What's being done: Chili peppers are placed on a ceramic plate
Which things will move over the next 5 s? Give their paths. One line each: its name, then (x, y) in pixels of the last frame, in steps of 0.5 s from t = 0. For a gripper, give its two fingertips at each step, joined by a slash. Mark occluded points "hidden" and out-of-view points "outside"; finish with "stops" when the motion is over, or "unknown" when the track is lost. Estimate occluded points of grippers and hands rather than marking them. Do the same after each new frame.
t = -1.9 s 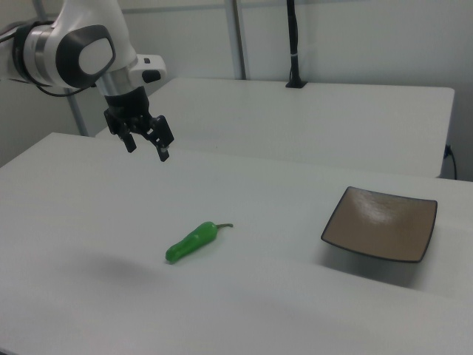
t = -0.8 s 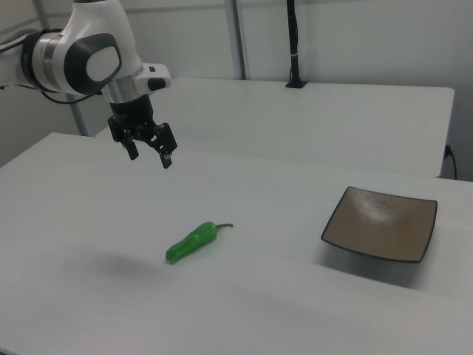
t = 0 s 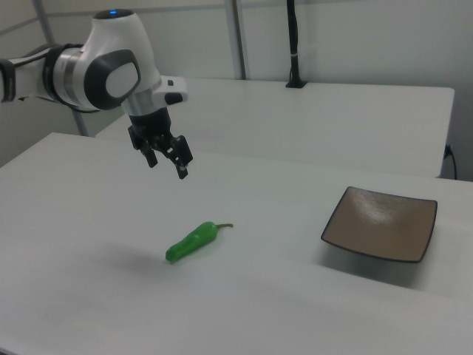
green chili pepper: (194, 241) (194, 241) (194, 241) (194, 241) (194, 241) (194, 240) (194, 239) (196, 232) (205, 205) (236, 196) (267, 186)
gripper: (182, 175)/(154, 165) (194, 186)/(170, 173) (199, 207)/(177, 192) (201, 225)/(181, 209) (208, 236)/(188, 220) (208, 241)/(190, 226) (202, 246)/(194, 239) (204, 238)/(196, 231) (211, 208)/(202, 202) (232, 188)/(221, 187) (266, 186)/(253, 188)

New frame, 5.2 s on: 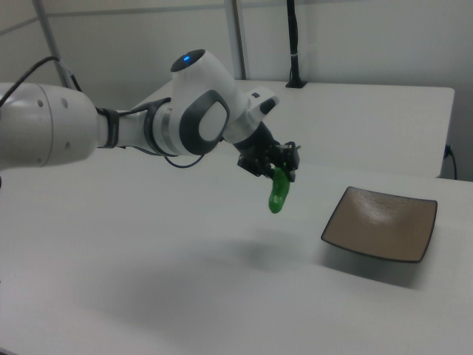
green chili pepper: (282, 182) (310, 182) (338, 183) (362, 188) (376, 207) (385, 220) stops
gripper: (292, 179)/(278, 181) (332, 163)/(319, 167) (357, 162)/(343, 166) (368, 163)/(344, 172) (370, 157)/(338, 169) (362, 145)/(330, 155) (320, 151)/(287, 157) (270, 166)/(237, 166) (221, 179)/(190, 172) (184, 165)/(155, 156) (180, 159)/(150, 150)

